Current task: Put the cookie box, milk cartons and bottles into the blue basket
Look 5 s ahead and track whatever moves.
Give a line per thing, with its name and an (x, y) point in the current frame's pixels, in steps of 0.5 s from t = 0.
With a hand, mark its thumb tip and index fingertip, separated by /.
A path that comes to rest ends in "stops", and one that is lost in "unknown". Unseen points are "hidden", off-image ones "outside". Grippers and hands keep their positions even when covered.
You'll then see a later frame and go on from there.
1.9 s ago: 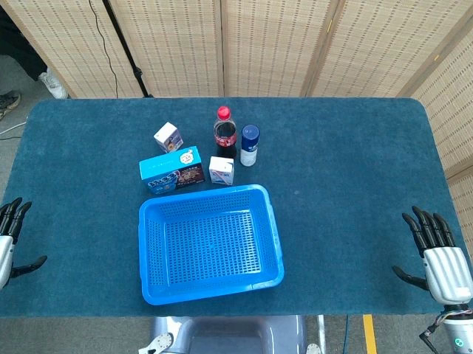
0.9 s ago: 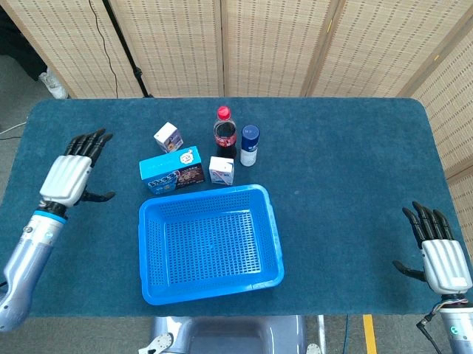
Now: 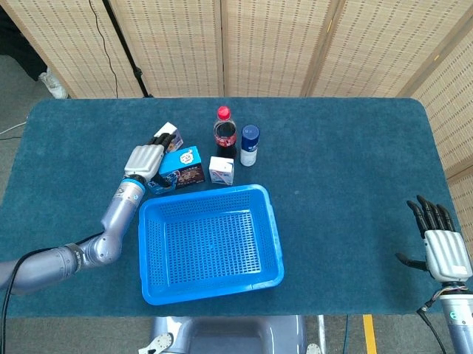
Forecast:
blue cookie box: (172, 170) (174, 164) (182, 167) (191, 215) (207, 242) (209, 256) (211, 267) (212, 273) stops
left robot hand: (171, 184)/(175, 136) (174, 176)/(174, 143) (173, 183)/(173, 145) (181, 229)/(186, 192) (197, 255)/(204, 218) (202, 268)/(214, 229) (200, 282)/(225, 227) (184, 237)/(197, 174) (140, 175)/(142, 116) (149, 161)/(151, 109) (165, 157)/(166, 111)
right robot hand: (396, 254)/(407, 201) (394, 255)/(404, 202) (392, 257)/(401, 204) (389, 257)/(395, 204) (388, 258)/(395, 205) (389, 258)/(397, 205) (389, 258)/(396, 205) (388, 259)/(395, 206) (385, 259)/(391, 206) (385, 256)/(390, 205) (387, 255)/(392, 203)

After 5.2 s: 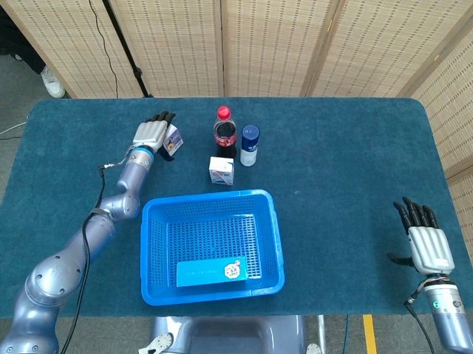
purple drink carton: (169, 139) (169, 143) (171, 135) (168, 153) (180, 208) (187, 241) (191, 245) (184, 238) stops
left robot hand: (173, 159)/(174, 114) (177, 150)/(180, 131) (177, 138)/(181, 123) (171, 156)/(180, 142) (181, 211)/(194, 201) (188, 246)/(205, 236) (191, 251)/(220, 228) (190, 230)/(219, 189) (201, 196)/(218, 153) (215, 183)/(228, 146) (218, 186)/(230, 151)

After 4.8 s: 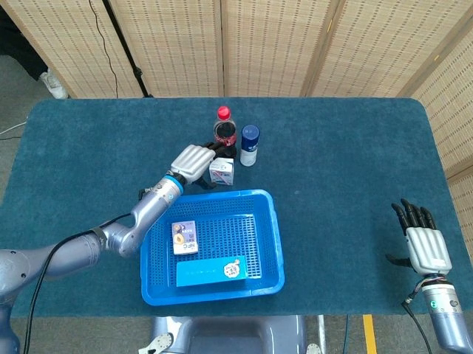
white milk carton: (222, 170) (222, 171) (223, 171) (225, 173) (200, 196) (213, 230) (234, 244) (241, 248) stops
left robot hand: (216, 184)/(228, 149) (221, 187)/(234, 154) (223, 182)/(233, 156) (225, 182)/(231, 159) (197, 206)/(206, 184) (211, 237)/(222, 218) (230, 249)/(253, 213) (228, 230)/(250, 187) (175, 213)/(191, 168) (94, 211)/(94, 163) (59, 221)/(49, 173)
right robot hand: (386, 255)/(392, 204) (386, 255)/(392, 204) (386, 255)/(392, 204) (386, 255)/(392, 204) (382, 257)/(387, 206) (382, 257)/(387, 206) (383, 257)/(387, 206) (382, 257)/(386, 206) (386, 239)/(392, 186) (356, 210)/(363, 156) (298, 178)/(301, 125)

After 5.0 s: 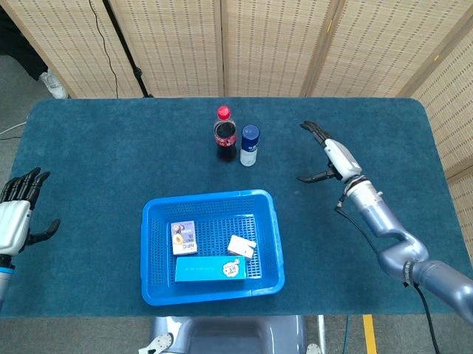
white bottle with blue cap: (249, 145) (249, 145) (249, 148) (252, 146) (266, 141) (278, 162) (263, 195) (252, 215) (246, 223) stops
left robot hand: (59, 221)/(49, 173) (61, 218)/(52, 171) (60, 216)/(50, 170) (60, 215)/(51, 169) (63, 217)/(55, 171) (66, 218)/(59, 173) (67, 219)/(61, 174) (68, 220)/(63, 174) (69, 222)/(65, 175) (70, 223)/(66, 176) (72, 222)/(68, 177)
right robot hand: (298, 178)/(301, 125) (260, 164)/(264, 114) (248, 154)/(255, 121) (244, 145)/(253, 123) (259, 142)/(269, 120) (273, 167)/(279, 144) (259, 204)/(260, 180) (247, 225)/(245, 202) (261, 236)/(246, 188) (281, 202)/(276, 142) (283, 162)/(289, 106)

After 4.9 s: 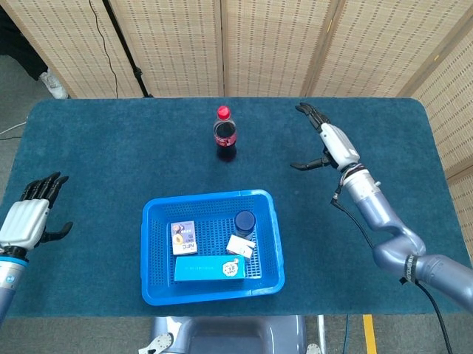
white bottle with blue cap: (245, 225) (245, 225) (245, 225) (245, 225) (245, 225) (245, 225) (244, 226) (244, 227) (247, 229) (252, 231) (252, 231)
cola bottle with red cap: (225, 135) (225, 135) (225, 135) (226, 140) (234, 131) (242, 159) (240, 178) (238, 196) (234, 205) (240, 212) (239, 211)
left robot hand: (72, 223)/(68, 177) (72, 221)/(68, 177) (71, 221)/(68, 176) (71, 221)/(67, 176) (72, 223)/(69, 178) (74, 225)/(72, 179) (75, 226)/(74, 180) (75, 227)/(74, 181) stops
right robot hand: (290, 164)/(296, 108) (253, 151)/(258, 100) (224, 150)/(227, 101) (226, 142)/(231, 120) (234, 135)/(239, 109) (248, 164)/(246, 133) (246, 185)/(242, 154) (243, 203)/(238, 173) (239, 212)/(234, 183) (249, 215)/(241, 182) (264, 203)/(248, 150)

